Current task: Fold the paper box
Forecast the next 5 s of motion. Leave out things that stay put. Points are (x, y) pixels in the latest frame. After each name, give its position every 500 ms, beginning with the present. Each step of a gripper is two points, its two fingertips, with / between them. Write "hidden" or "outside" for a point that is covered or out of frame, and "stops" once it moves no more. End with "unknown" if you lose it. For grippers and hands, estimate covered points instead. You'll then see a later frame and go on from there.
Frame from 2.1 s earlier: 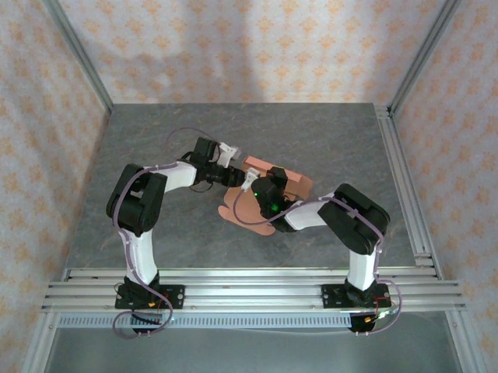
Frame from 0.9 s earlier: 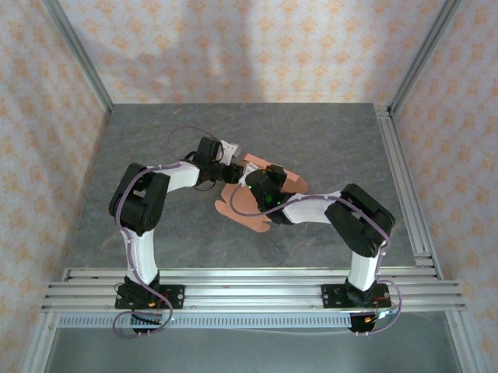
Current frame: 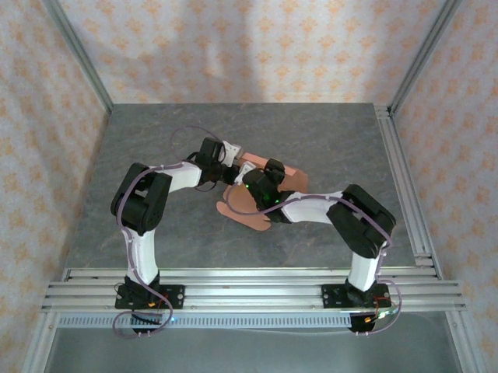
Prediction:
pink paper box: (261, 190) (262, 189) (264, 193) (265, 196) (264, 197) (263, 197) (263, 198) (262, 198) (261, 199) (255, 200) (248, 197)
robot's right gripper: (267, 173)/(274, 162) (260, 169)/(281, 156) (282, 133)/(302, 137) (266, 160)/(280, 163) (262, 163)/(274, 165) (260, 164)/(272, 167) (261, 168)/(272, 170) (260, 169)/(271, 172) (256, 171)/(266, 176) (255, 171)/(265, 176) (254, 166)/(264, 172)

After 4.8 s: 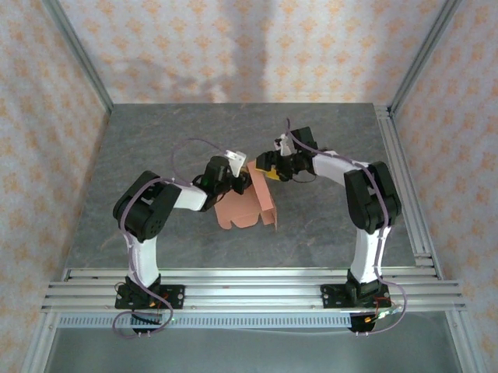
pink paper box: (246, 198) (252, 195) (249, 197) (246, 198) (252, 197) (259, 200) (266, 202) (269, 204) (268, 206) stops
robot's left gripper: (248, 172)/(253, 174) (248, 171)/(254, 174) (247, 172)/(252, 175) (248, 174)/(250, 175) (250, 175)/(250, 176) (253, 178)/(253, 179) (256, 183)/(256, 183) (252, 183)/(257, 187) (251, 179)/(257, 184) (256, 182)/(260, 184) (258, 182)/(259, 183)

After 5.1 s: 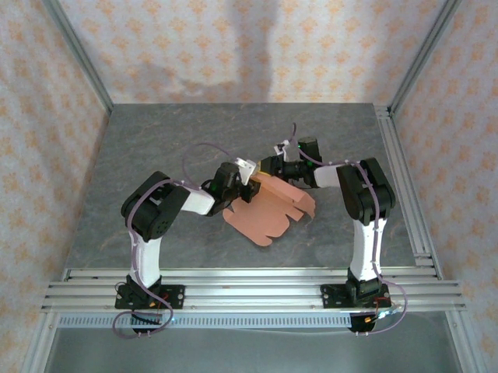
pink paper box: (267, 207) (267, 207) (265, 203) (263, 199) (259, 207) (255, 214) (254, 214) (255, 213) (256, 212) (255, 209) (254, 208)
robot's left gripper: (257, 181)/(260, 183) (259, 181)/(259, 182) (259, 182)/(259, 183) (254, 175)/(255, 176) (256, 180)/(256, 181) (251, 188)/(251, 188) (249, 187)/(251, 189) (246, 187)/(249, 189) (248, 185)/(249, 186) (248, 185)/(248, 186) (252, 183)/(252, 183)
robot's right gripper: (255, 170)/(260, 176) (255, 171)/(260, 177) (255, 170)/(263, 177) (267, 159)/(277, 167) (268, 159)/(278, 168) (256, 175)/(266, 181) (253, 180)/(262, 185) (253, 180)/(262, 185) (254, 180)/(263, 184) (259, 173)/(269, 179) (264, 174)/(272, 179)

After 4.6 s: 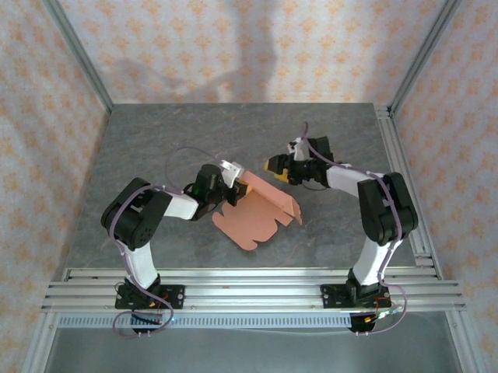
pink paper box: (255, 209) (253, 207) (252, 205) (256, 197) (260, 189) (264, 180) (264, 160) (264, 155) (264, 157) (264, 163) (263, 168)
robot's left gripper: (248, 185)/(248, 185) (252, 183)/(253, 183) (252, 181)/(253, 181) (253, 181)/(253, 181) (253, 177)/(253, 178) (248, 161)/(249, 161) (248, 147)/(249, 147) (249, 146)/(249, 145) (250, 146)/(250, 146) (248, 148)/(248, 148) (247, 151)/(248, 151)
robot's right gripper: (265, 168)/(274, 175) (261, 177)/(268, 181) (257, 176)/(263, 179) (259, 176)/(265, 179) (262, 172)/(269, 176) (300, 160)/(309, 170) (306, 157)/(312, 166) (284, 148)/(288, 154) (281, 149)/(284, 153) (280, 155)/(280, 155) (282, 160)/(282, 160)

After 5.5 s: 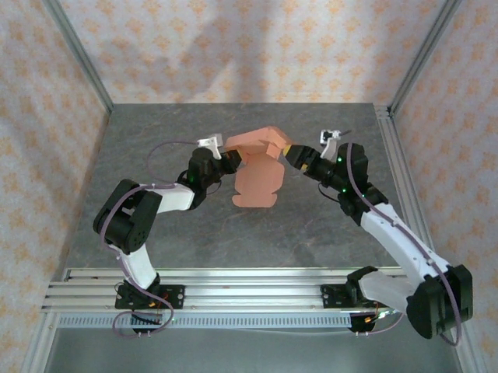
pink paper box: (259, 165) (248, 161) (242, 163) (241, 164) stops
robot's left gripper: (239, 152)/(240, 152) (225, 153)/(225, 152) (219, 154)/(220, 153) (216, 156)/(217, 156) (215, 156)/(215, 156) (214, 156)/(215, 156) (214, 157)/(215, 157) (213, 157)/(214, 157) (209, 170)/(209, 169) stops
robot's right gripper: (285, 150)/(295, 155) (250, 130)/(267, 131) (229, 127)/(246, 126) (231, 134)/(245, 132) (232, 136)/(241, 136) (234, 136)/(235, 136) (228, 137)/(244, 135) (249, 136)/(266, 132) (230, 140)/(244, 130) (230, 148)/(243, 135) (237, 144)/(246, 136)

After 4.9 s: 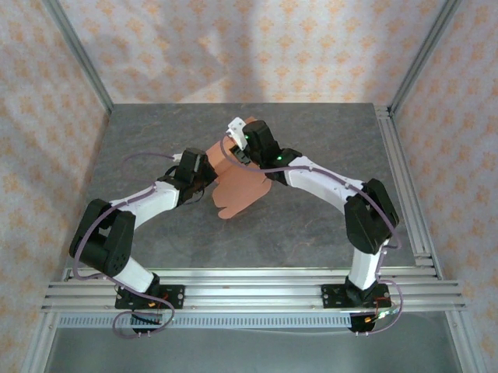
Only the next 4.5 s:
robot's left gripper: (210, 172)/(211, 172) (210, 172)/(211, 171) (209, 171)/(210, 171) (212, 168)/(212, 168) (220, 164)/(221, 164) stops
robot's right gripper: (235, 145)/(245, 136) (239, 142)/(246, 136) (240, 142)/(250, 133) (270, 122)/(285, 117) (275, 128)/(286, 126) (256, 142)/(264, 139) (245, 152)/(251, 147) (244, 150)/(250, 145) (250, 146)/(257, 140) (254, 140)/(255, 139)

